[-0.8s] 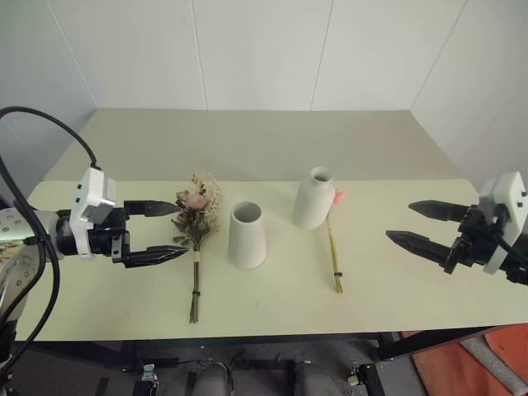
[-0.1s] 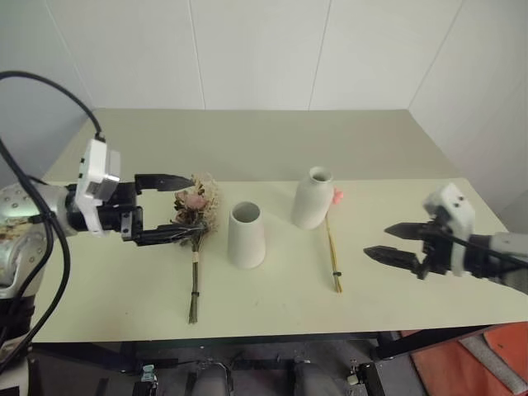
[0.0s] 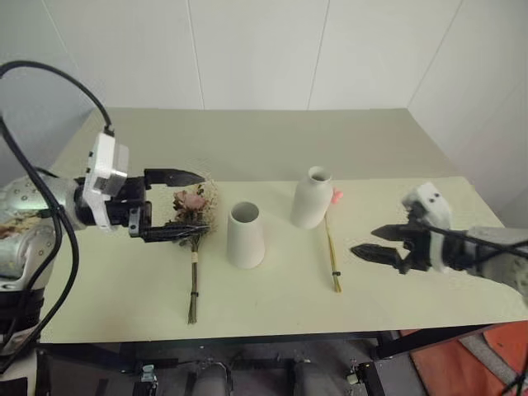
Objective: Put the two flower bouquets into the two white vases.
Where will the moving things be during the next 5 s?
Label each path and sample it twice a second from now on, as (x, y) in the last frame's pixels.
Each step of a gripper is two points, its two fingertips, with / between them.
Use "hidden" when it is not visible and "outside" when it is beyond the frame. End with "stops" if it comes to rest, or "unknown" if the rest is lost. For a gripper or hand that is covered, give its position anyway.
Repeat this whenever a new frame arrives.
wheat bouquet with pink and red flowers: (329, 224) (333, 225) (372, 204) (383, 103) (354, 51) (336, 65) (331, 103) (328, 115) (326, 124) (328, 125) (333, 128)
dried bouquet with pink rose: (196, 233) (196, 233) (195, 233) (192, 233) (191, 233) (191, 233) (191, 233) (192, 233) (192, 232) (177, 230) (184, 98)
left gripper: (205, 179)/(210, 228) (210, 180)/(215, 228) (206, 176)/(211, 222) (188, 175)/(195, 215) (178, 172)/(188, 212) (177, 168)/(190, 209) (177, 176)/(191, 215) (178, 222)/(192, 252) (178, 260)/(192, 278) (157, 244)/(164, 248) (186, 135)/(193, 139)
right gripper: (370, 233)/(350, 249) (347, 234)/(337, 242) (374, 218)/(368, 221) (378, 132)/(371, 133) (346, 92)/(339, 91) (328, 113)/(320, 112) (328, 153)/(320, 156) (348, 185)/(341, 208) (366, 214)/(361, 254) (374, 224)/(372, 265) (373, 224)/(370, 264)

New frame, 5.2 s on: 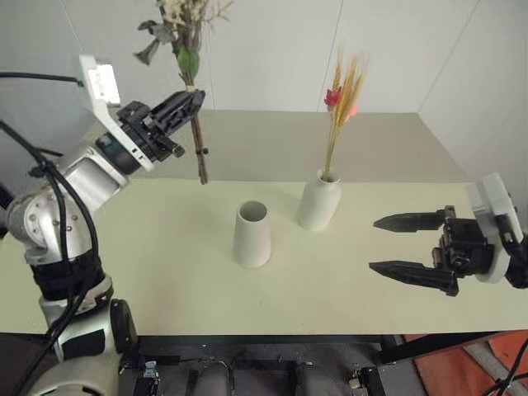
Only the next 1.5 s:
dried bouquet with pink rose: (186, 45) (239, 66) (266, 101) (264, 152)
left gripper: (198, 91)/(205, 95) (246, 116)/(252, 120) (262, 150)/(268, 154) (244, 180)/(253, 194)

